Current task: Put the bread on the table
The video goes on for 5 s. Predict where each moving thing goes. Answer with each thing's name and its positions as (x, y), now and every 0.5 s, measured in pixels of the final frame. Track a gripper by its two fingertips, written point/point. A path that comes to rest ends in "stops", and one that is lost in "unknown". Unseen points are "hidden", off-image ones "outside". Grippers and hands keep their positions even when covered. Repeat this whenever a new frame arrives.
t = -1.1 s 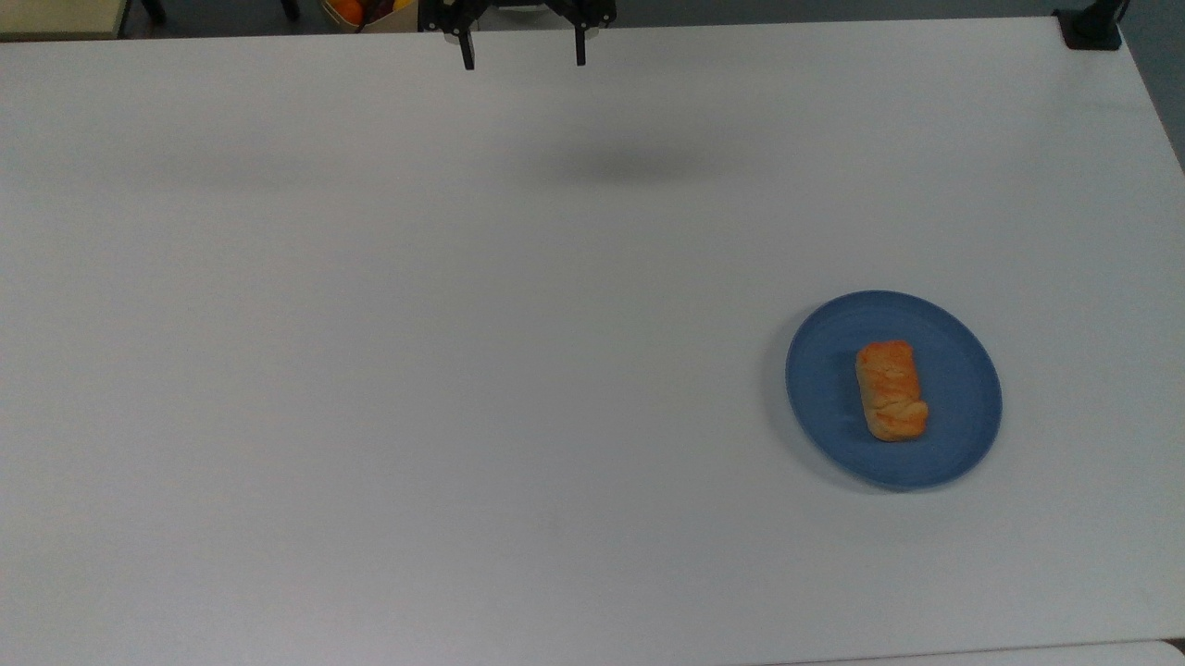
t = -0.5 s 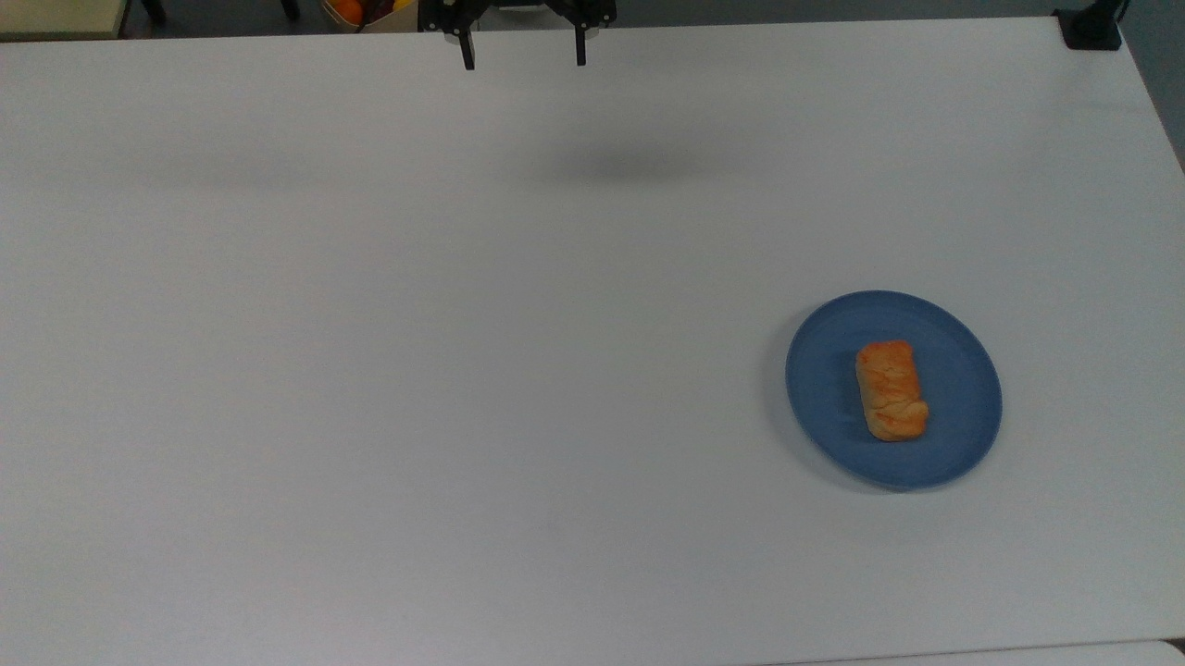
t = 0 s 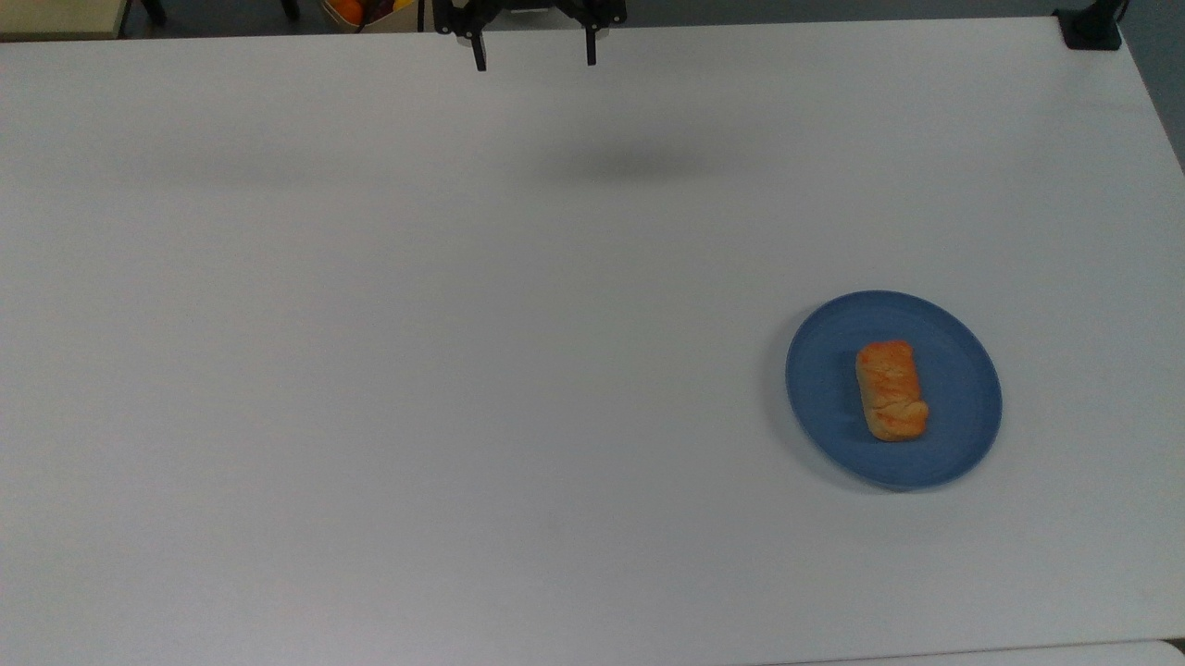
golden bread pastry: (892, 390) (892, 390) (892, 390) (892, 390) (892, 390) (892, 390) (892, 390) (892, 390) (898, 392) (900, 391) (851, 379)
gripper: (486, 64)/(586, 59) (588, 78)/(686, 72) (694, 136)/(795, 134) (777, 219)/(873, 225) (817, 309)/(911, 313) (836, 353)/(923, 360) (849, 367)/(934, 374) (851, 370)/(934, 376) (878, 378)/(918, 380) (884, 380)/(911, 382) (864, 356)/(896, 359)

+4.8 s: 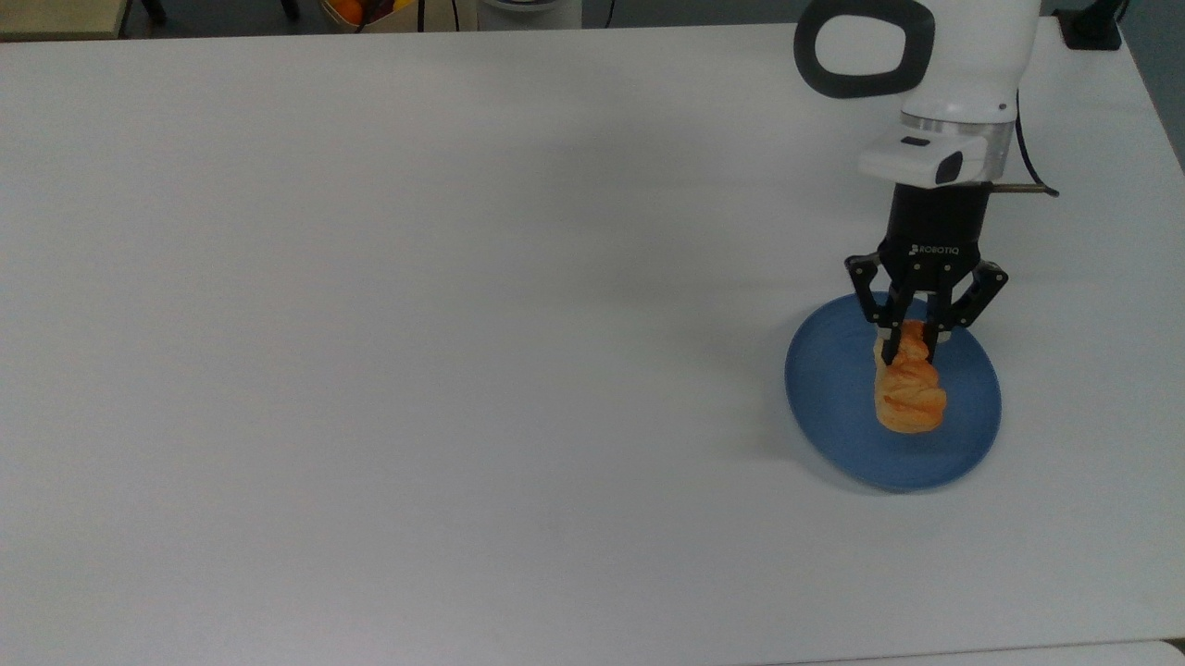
golden bread pastry: (909, 377) (719, 381) (441, 388) (268, 359) (139, 355) (91, 399) (108, 451) (125, 464) stops
gripper: (893, 363)/(923, 365) (711, 360)/(748, 366) (433, 367)/(470, 375) (231, 331)/(268, 336) (116, 329)/(151, 333) (70, 376)/(104, 381) (95, 432)/(128, 436) (109, 446)/(145, 449) (65, 431)/(160, 440) (96, 308)/(194, 319) (283, 33)/(376, 49)

